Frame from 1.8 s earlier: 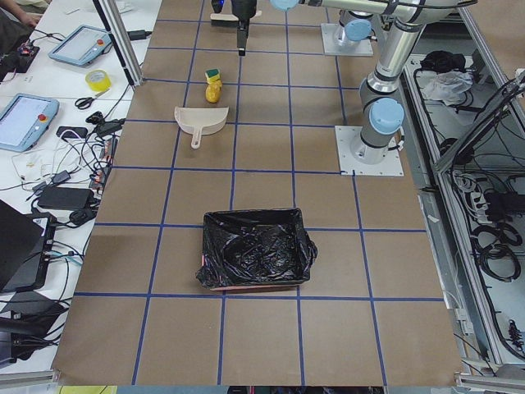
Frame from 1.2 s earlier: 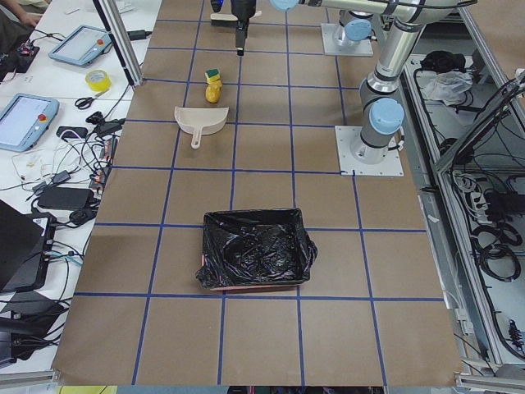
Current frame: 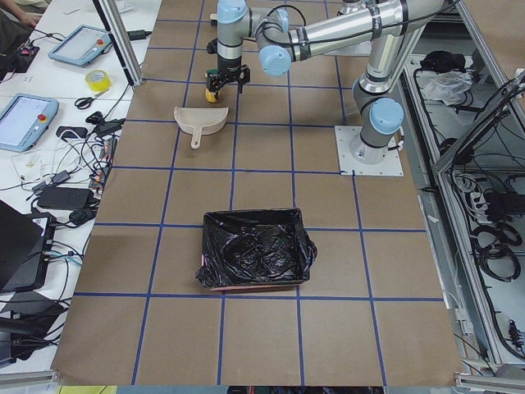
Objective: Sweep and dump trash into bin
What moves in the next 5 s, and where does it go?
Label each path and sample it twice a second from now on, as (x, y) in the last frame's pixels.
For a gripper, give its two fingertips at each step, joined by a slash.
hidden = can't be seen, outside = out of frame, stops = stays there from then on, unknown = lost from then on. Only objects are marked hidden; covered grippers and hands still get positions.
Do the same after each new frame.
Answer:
beige hand brush with black bristles: (231, 19) (231, 19) (231, 19) (231, 19) (231, 19) (231, 18) (229, 14) (226, 22) (226, 38) (231, 52) (235, 61)
robot's left gripper: (216, 100)/(238, 94) (197, 112)/(220, 112) (191, 126)/(213, 127) (185, 133)/(207, 133) (183, 136)/(205, 136) (184, 138)/(206, 138) (184, 138)/(206, 138) (184, 138)/(206, 138) (186, 139)/(205, 139) (191, 141)/(200, 140) (191, 140)/(198, 140)
robot's right gripper: (240, 13)/(239, 2) (247, 17)/(247, 7) (251, 22)/(252, 12) (252, 24)/(254, 15) (254, 23)/(255, 18) (254, 22)/(254, 19) (253, 18)/(253, 15) (251, 25)/(251, 21) (252, 39)/(252, 35) (257, 55)/(257, 50) (260, 64)/(261, 60)

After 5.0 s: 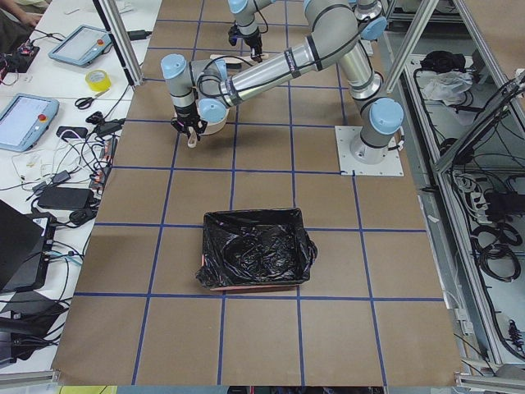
beige hand brush with black bristles: (235, 61) (234, 65) (233, 68) (231, 71) (229, 74) (227, 77) (226, 86) (225, 96) (224, 100) (222, 101) (217, 82)
robot's right gripper: (260, 64)/(261, 60) (259, 69)/(259, 65) (257, 72)/(258, 68) (254, 76)/(255, 72) (252, 81)/(254, 76) (251, 87)/(252, 83) (248, 96)/(249, 92) (246, 102)/(248, 98) (245, 108)/(247, 105) (243, 110)/(244, 106) (242, 102)/(243, 98)

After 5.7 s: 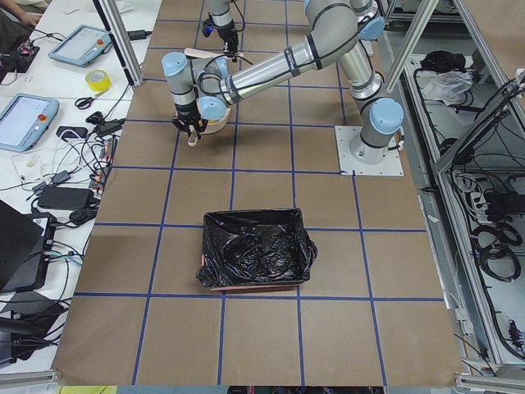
beige dustpan: (203, 121) (205, 135) (207, 149) (212, 166) (226, 196) (241, 227) (241, 242) (237, 251) (240, 252) (245, 252) (248, 251)
beige hand brush with black bristles: (209, 57) (214, 41) (219, 25) (223, 13) (225, 15) (227, 17) stops
orange-yellow toy potato: (214, 117) (215, 132) (216, 146) (220, 165) (231, 198) (242, 232) (243, 249) (240, 260) (246, 259) (254, 255) (260, 250)
yellow and green sponge: hidden hidden hidden (204, 161) (214, 192) (224, 224) (225, 237) (222, 244) (226, 244) (232, 241) (238, 239)
curved toy croissant: hidden hidden hidden (215, 153) (230, 182) (245, 211) (248, 227) (247, 240) (253, 240) (260, 237) (267, 235)
robot's left gripper: (191, 139)/(199, 139) (189, 145)/(197, 145) (189, 164)/(197, 165) (190, 189)/(199, 192) (194, 223)/(204, 228) (198, 254)/(207, 261) (196, 270)/(204, 279) (187, 269)/(193, 278) (188, 258)/(192, 268) (193, 251)/(197, 261) (201, 243)/(206, 253)
robot's right gripper: (234, 63)/(236, 59) (234, 31)/(236, 28) (244, 13)/(244, 10) (245, 15)/(246, 13) (247, 17)/(247, 15) (248, 17)/(248, 14) (245, 14)/(246, 4) outside outside outside outside

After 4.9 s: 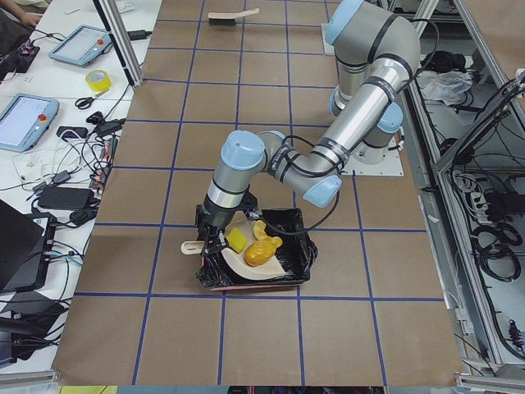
beige dustpan: (248, 251) (249, 251) (250, 250) (253, 249) (260, 249) (266, 248) (271, 248) (276, 248) (266, 210) (254, 163) (241, 116)
orange-yellow toy potato: (260, 252) (261, 246) (263, 239) hidden hidden hidden hidden hidden hidden hidden (262, 236)
yellow and green sponge: (236, 240) (242, 237) (248, 235) (254, 234) (260, 234) (265, 234) (269, 243) (272, 263) stops
curved toy croissant: (265, 235) (273, 235) (280, 235) stops
robot's left gripper: (199, 246)/(203, 255) (202, 239)/(207, 248) (204, 238)/(210, 247) (212, 232)/(218, 241) (225, 237)/(232, 245) (230, 228)/(238, 236) (237, 222)/(245, 229) (243, 224)/(251, 231) (238, 223)/(247, 232) (226, 177)/(234, 184) (209, 134)/(218, 139)

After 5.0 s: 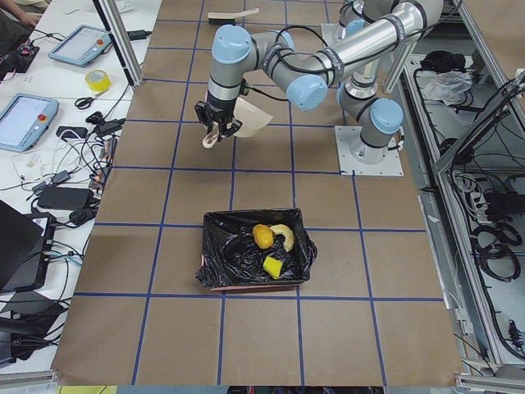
beige dustpan: (241, 117) (219, 111) (206, 113) (198, 116) (201, 119) (204, 122) stops
robot's left gripper: (209, 135)/(218, 139) (200, 132)/(209, 134) (185, 135)/(193, 136) (185, 135)/(193, 135) (191, 139)/(198, 139) (196, 140)/(203, 140) (192, 137)/(204, 137) (188, 100)/(207, 97) (207, 64)/(227, 57) (230, 50)/(245, 36) (240, 50)/(248, 33)

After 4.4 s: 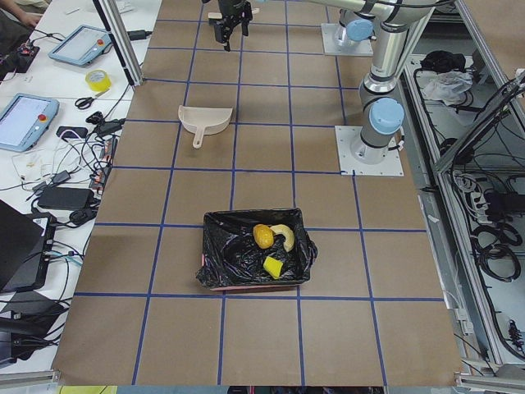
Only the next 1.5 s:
robot's left gripper: (228, 51)/(244, 37) (240, 50)/(249, 33) (235, 53)/(242, 36) (238, 54)/(243, 37)

